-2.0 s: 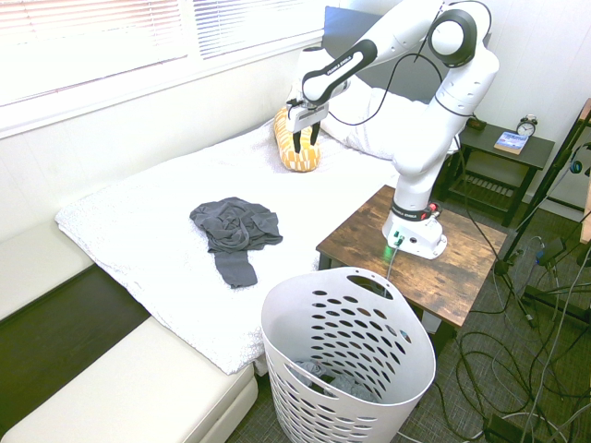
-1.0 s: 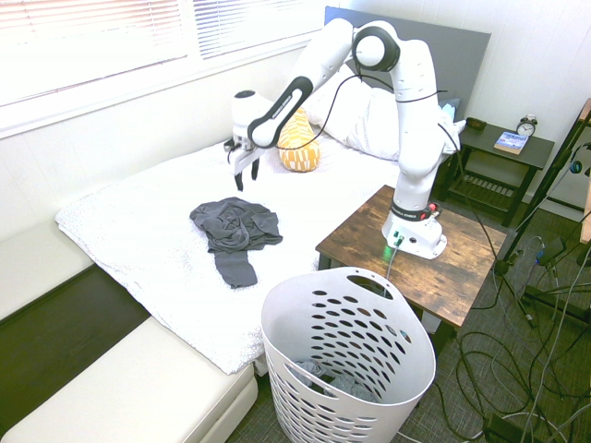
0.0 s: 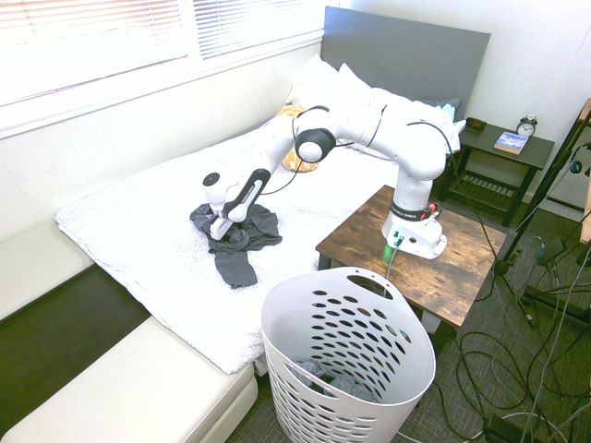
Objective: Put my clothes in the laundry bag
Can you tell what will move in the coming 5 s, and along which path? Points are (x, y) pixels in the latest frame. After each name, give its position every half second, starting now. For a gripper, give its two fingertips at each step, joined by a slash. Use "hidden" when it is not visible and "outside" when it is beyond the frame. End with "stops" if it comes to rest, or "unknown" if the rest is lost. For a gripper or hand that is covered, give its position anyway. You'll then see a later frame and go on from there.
dark gray shirt: (236, 234) (236, 234) (236, 234) (236, 234) (232, 230) (218, 219) (244, 219) (307, 270) (320, 308) (322, 318) (301, 338)
robot gripper: (227, 244)/(241, 230) (227, 243)/(240, 230) (231, 239)/(235, 235) (232, 232)/(235, 230) (227, 212)/(230, 209) (216, 167)/(220, 164) (250, 163)/(254, 160) (338, 241)/(340, 236) (376, 302)/(376, 295) (374, 313)/(373, 301) (362, 313)/(358, 283)

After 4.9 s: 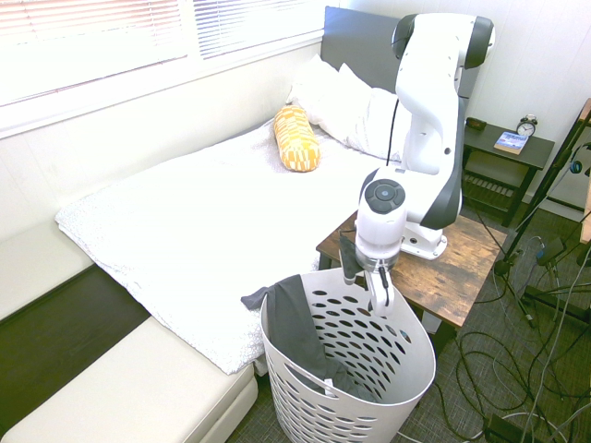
dark gray shirt: (301, 338) (301, 338) (301, 338) (301, 338) (302, 338) (305, 342) (306, 344) (307, 344) (307, 344) (306, 343) (313, 336)
robot gripper: (371, 317)/(367, 287) (299, 288)/(303, 260) (260, 284)/(271, 260) (262, 295)/(274, 272) (270, 293)/(285, 271) (275, 292)/(293, 271) (278, 292)/(295, 275) (280, 290)/(295, 278) (282, 288)/(294, 280) (285, 285)/(291, 281) (292, 267)/(296, 264)

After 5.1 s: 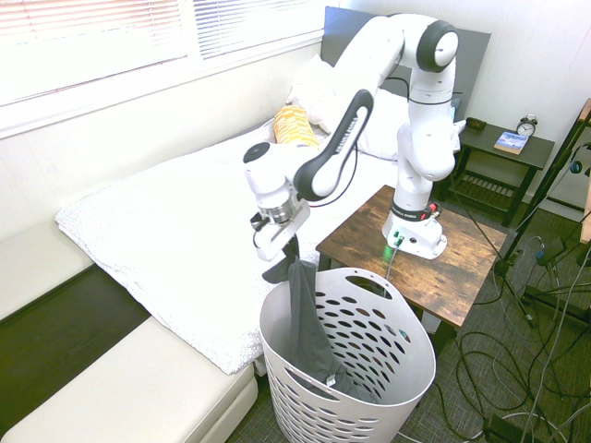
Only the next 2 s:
dark gray shirt: (314, 335) (332, 347) (328, 362) (330, 372) (330, 372)
robot gripper: (293, 264)/(296, 261) (333, 292)/(335, 287) (334, 305)/(342, 280) (305, 274)/(314, 251) (261, 197)/(277, 182)

